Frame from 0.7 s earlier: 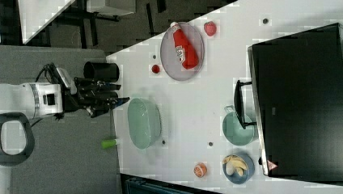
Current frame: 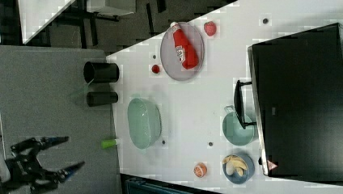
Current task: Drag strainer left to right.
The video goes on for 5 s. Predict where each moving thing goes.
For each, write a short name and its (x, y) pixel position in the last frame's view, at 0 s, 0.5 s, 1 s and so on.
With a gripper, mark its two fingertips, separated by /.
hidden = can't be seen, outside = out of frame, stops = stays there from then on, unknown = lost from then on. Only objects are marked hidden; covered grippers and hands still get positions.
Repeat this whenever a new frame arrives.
green oval strainer: (144, 123) (144, 123) (144, 123) (144, 123) (146, 123) (147, 123) (151, 123) (163, 120) (175, 116) (187, 113) (198, 113)
robot gripper: (69, 138)/(85, 162) (93, 135)/(103, 156) (117, 132)/(122, 150) (131, 123)/(135, 140) (139, 119)/(143, 137) (146, 115)/(150, 135) (154, 112)/(159, 133) (168, 108)/(172, 131) (182, 104)/(185, 128) (196, 100)/(198, 127) (209, 99)/(210, 127)

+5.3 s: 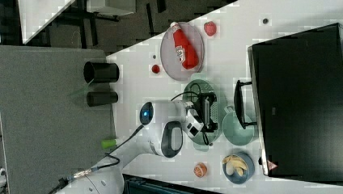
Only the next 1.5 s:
robot gripper: (217, 98)/(218, 127) (193, 98)/(198, 122) (162, 104)/(171, 126) (120, 119)/(131, 143)

